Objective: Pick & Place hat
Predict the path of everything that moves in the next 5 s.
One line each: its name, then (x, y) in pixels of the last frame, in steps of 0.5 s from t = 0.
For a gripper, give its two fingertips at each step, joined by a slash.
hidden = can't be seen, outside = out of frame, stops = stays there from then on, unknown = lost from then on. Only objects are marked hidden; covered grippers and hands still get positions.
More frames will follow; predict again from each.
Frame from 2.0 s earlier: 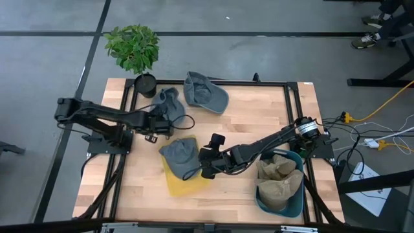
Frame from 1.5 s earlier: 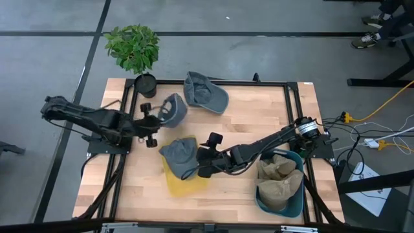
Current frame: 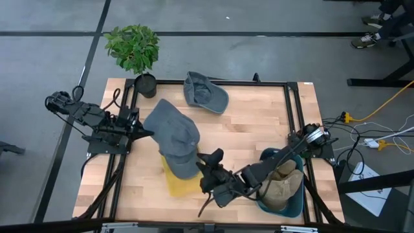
grey-blue baseball cap: (171, 127) (172, 129) (172, 130) (175, 131) (179, 131) (183, 132) (183, 137) (183, 142) (180, 151) (181, 155) (182, 157)
robot's left gripper: (155, 133)/(155, 133) (155, 135)/(154, 135) (154, 136)/(154, 137) (155, 135)/(153, 138) (156, 125)/(155, 135) (157, 127)/(155, 137) (162, 126)/(161, 137) (176, 126)/(177, 137) (163, 132)/(162, 144) (166, 139)/(163, 151) (178, 143)/(176, 154)
robot's right gripper: (197, 161)/(197, 153) (193, 149)/(192, 141) (190, 148)/(189, 144) (193, 147)/(193, 146) (203, 140)/(203, 139) (206, 118)/(207, 118) (202, 109)/(203, 108) (189, 124)/(190, 123) (184, 135)/(184, 133) (180, 148)/(180, 146) (180, 148)/(179, 146)

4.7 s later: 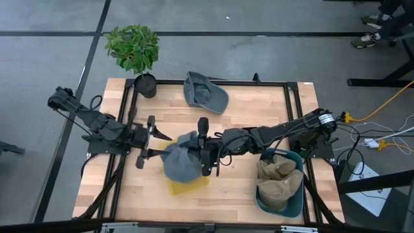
grey-blue baseball cap: (181, 156) (182, 157) (181, 152) (180, 146) (180, 136) (181, 122) (183, 118) (182, 120) (181, 127) (181, 148) (181, 160)
robot's left gripper: (172, 140)/(169, 152) (182, 144)/(179, 156) (182, 154)/(180, 157) (178, 148)/(178, 149) (170, 125)/(170, 125) (167, 110)/(167, 111) (177, 116)/(177, 116) (178, 120)/(178, 120) (176, 128)/(177, 132) (153, 154)/(146, 161) (153, 154)/(147, 160)
robot's right gripper: (180, 148)/(179, 146) (179, 148)/(179, 146) (180, 148)/(180, 146) (187, 136)/(188, 129) (194, 134)/(201, 122) (186, 144)/(191, 131) (179, 123)/(187, 112) (181, 119)/(186, 112) (184, 121)/(184, 120) (187, 142)/(187, 141) (186, 157)/(186, 156)

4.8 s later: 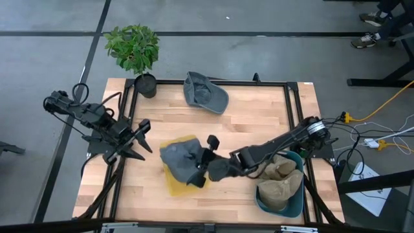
robot's left gripper: (152, 153)/(145, 159) (154, 155)/(148, 161) (159, 150)/(154, 157) (161, 152)/(156, 158) (163, 153)/(159, 160) (163, 153)/(159, 160) (164, 153)/(159, 160) (167, 156)/(162, 162) (166, 156)/(162, 163) (168, 153)/(164, 160) (168, 153)/(164, 159)
robot's right gripper: (187, 153)/(187, 153) (184, 159)/(184, 158) (182, 165)/(183, 164) (183, 162)/(184, 160) (186, 155)/(190, 146) (178, 162)/(182, 149) (178, 169)/(179, 167) (178, 162)/(178, 162) (191, 153)/(192, 151) (211, 124)/(215, 118) (209, 114)/(214, 107)

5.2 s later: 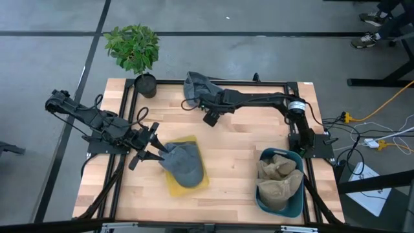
grey-blue baseball cap: (205, 93) (205, 93) (205, 93) (203, 94) (200, 95) (195, 97) (188, 104) (186, 112) (186, 121) (186, 128) (187, 130)
robot's left gripper: (168, 152)/(164, 159) (168, 151)/(165, 158) (169, 149)/(166, 156) (167, 152)/(164, 158) (166, 154)/(162, 161) (172, 137)/(171, 144) (175, 122)/(176, 129) (167, 110)/(170, 116) (168, 108)/(172, 118) (175, 112)/(179, 122) (179, 120)/(179, 121)
robot's right gripper: (214, 112)/(219, 105) (213, 114)/(217, 107) (212, 112)/(215, 106) (214, 107)/(214, 106) (214, 113)/(214, 112) (214, 109)/(214, 109) (209, 122)/(209, 121) (209, 128)/(209, 128) (207, 138)/(207, 138) (207, 147)/(206, 146) (207, 146)/(207, 145)

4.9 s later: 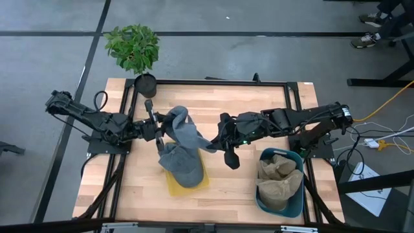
grey-blue baseball cap: (187, 129) (188, 134) (177, 150) (165, 165) (165, 159) (168, 148) (169, 143) (168, 147) (176, 163) (182, 156) (181, 156)
robot's left gripper: (179, 118)/(180, 121) (174, 135)/(174, 137) (158, 167)/(157, 168) (156, 165)/(155, 167) (166, 148)/(165, 149) (168, 143)/(167, 144) (166, 145)/(166, 146) (166, 144)/(165, 145) (158, 139)/(155, 145) (156, 134)/(152, 141) (157, 140)/(155, 145)
robot's right gripper: (207, 147)/(207, 146) (212, 145)/(212, 144) (211, 152)/(211, 151) (200, 156)/(200, 150) (187, 148)/(188, 137) (174, 150)/(175, 140) (171, 145)/(172, 134) (171, 143)/(171, 142) (179, 154)/(179, 153) (193, 154)/(193, 154) (192, 152)/(192, 152)

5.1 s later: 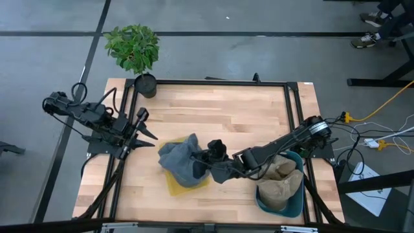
grey-blue baseball cap: (180, 157) (179, 163) stops
robot's left gripper: (158, 140)/(155, 145) (158, 140)/(155, 145) (158, 140)/(155, 146) (158, 140)/(155, 146) (158, 141)/(156, 147) (158, 142)/(156, 147) (159, 143)/(156, 148) (161, 141)/(159, 146) (164, 141)/(162, 146) (165, 140)/(164, 145) (166, 137)/(165, 141)
robot's right gripper: (193, 153)/(193, 152) (187, 163)/(187, 163) (185, 158)/(185, 158) (184, 160)/(185, 160) (186, 164)/(186, 164) (179, 168)/(182, 162) (186, 172)/(187, 161) (215, 167)/(216, 156) (244, 192)/(236, 182) (268, 178)/(260, 169) (269, 161)/(263, 151)

